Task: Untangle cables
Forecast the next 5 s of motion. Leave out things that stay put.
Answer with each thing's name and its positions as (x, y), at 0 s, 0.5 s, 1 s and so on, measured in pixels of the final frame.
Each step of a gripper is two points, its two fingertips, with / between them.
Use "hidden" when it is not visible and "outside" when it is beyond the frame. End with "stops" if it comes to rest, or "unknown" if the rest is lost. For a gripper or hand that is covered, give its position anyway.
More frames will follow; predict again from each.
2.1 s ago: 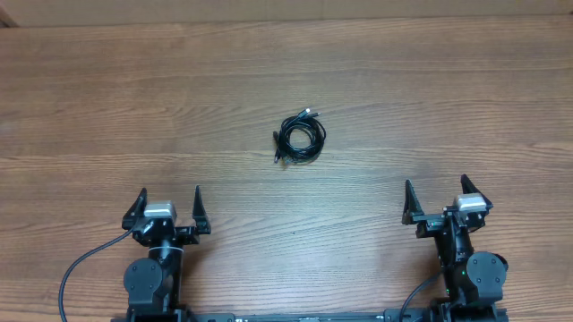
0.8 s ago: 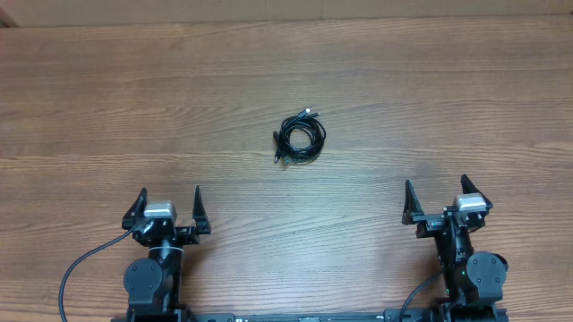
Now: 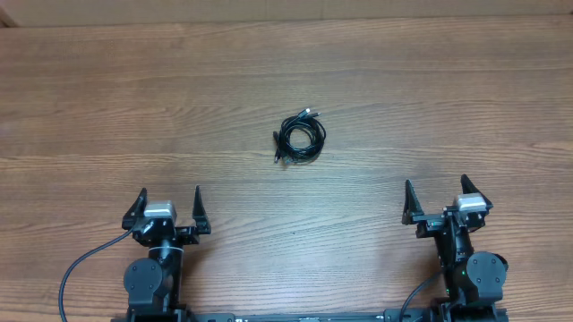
robot's left gripper: (147, 191)/(196, 189) (167, 181)/(209, 185) (158, 170)/(208, 197) (183, 128)/(229, 137) (225, 123)/(258, 113) (271, 138)/(303, 123) (266, 156)/(301, 140) (282, 150)/(304, 139) (276, 146)/(298, 136) (278, 146)/(296, 137) (287, 148)/(290, 146)

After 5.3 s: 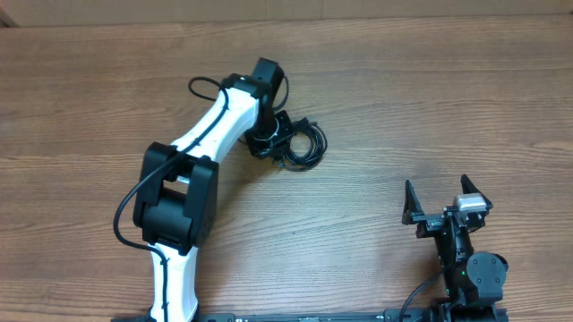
black cable with silver plugs: (301, 143) (297, 140) (283, 134) (254, 122) (229, 113) (224, 119) (219, 126) (213, 130) (204, 125) stops
black cable with black plugs: (301, 147) (297, 153) (286, 153) (264, 145) (246, 140) (247, 144) (247, 149) stops
robot's left gripper: (285, 152)/(285, 152) (277, 108)/(277, 108) (295, 10)/(296, 10) outside outside outside (68, 7)/(68, 7) (44, 88)/(79, 65) (111, 95)/(148, 66) (174, 112)/(213, 93) (202, 123)/(237, 111)

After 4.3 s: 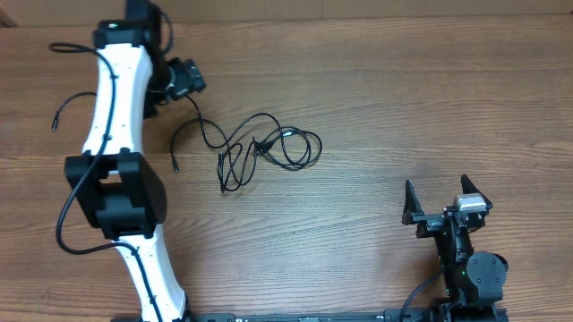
robot's left gripper: (161, 113)/(198, 91) (193, 115)/(232, 99) (203, 130)/(239, 117) (174, 124)/(212, 110) (178, 121)/(200, 109) (182, 117)/(183, 117) (143, 43)/(144, 41) (136, 87)/(175, 58) (159, 109)/(196, 88) (180, 115)/(214, 97) (185, 116)/(208, 103)

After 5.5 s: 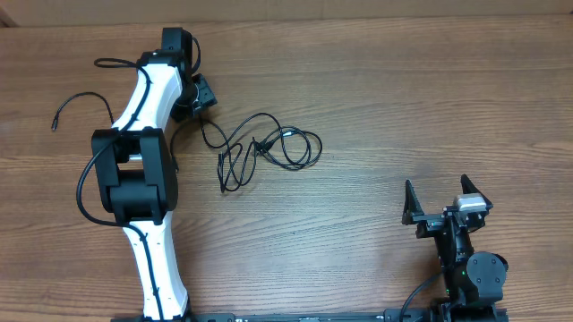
black cable with silver plugs: (204, 125) (204, 125) (204, 125) (204, 125) (206, 124) (204, 80) (196, 56) (179, 63) (107, 22) (82, 71) (72, 90)
robot's left gripper: (188, 114)/(208, 104) (191, 108)/(204, 101) (192, 107)/(202, 102) (189, 110)/(207, 101) (195, 108)/(195, 107) (175, 56)/(175, 56) outside outside outside (11, 63)/(56, 44) (98, 68)/(135, 55)

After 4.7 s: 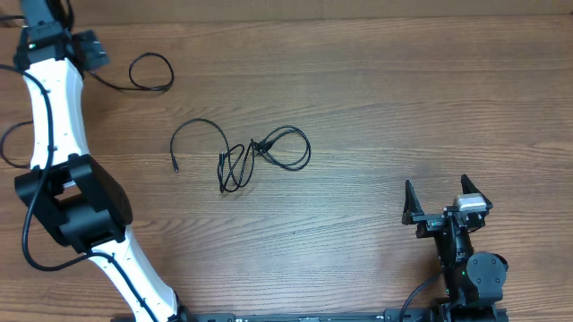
black cable with silver plugs: (72, 90) (72, 90) (72, 90) (82, 90) (60, 83) (47, 88) (49, 92) (49, 92) (49, 92) (52, 90) (59, 84)
robot's left gripper: (46, 68)/(91, 52) (105, 72)/(144, 57) (132, 100)/(163, 80) (143, 89)/(149, 86) (93, 25)/(93, 25) (13, 71)/(58, 55) outside/(28, 116) (1, 180)/(24, 144) (10, 179)/(31, 144) (8, 184)/(22, 158) (19, 165)/(19, 165)

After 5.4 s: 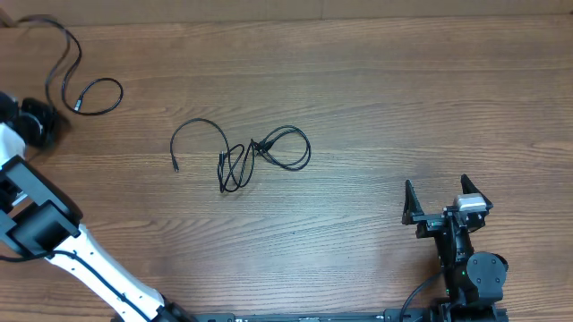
robot's left gripper: (58, 112)/(58, 111) (46, 110)/(51, 72) (99, 86)/(111, 50) (176, 110)/(212, 89) (168, 129)/(214, 117) (163, 178)/(212, 166) (178, 193)/(223, 179) (192, 169)/(233, 157) (224, 155)/(267, 154) (226, 166)/(262, 166) (234, 144)/(264, 143)

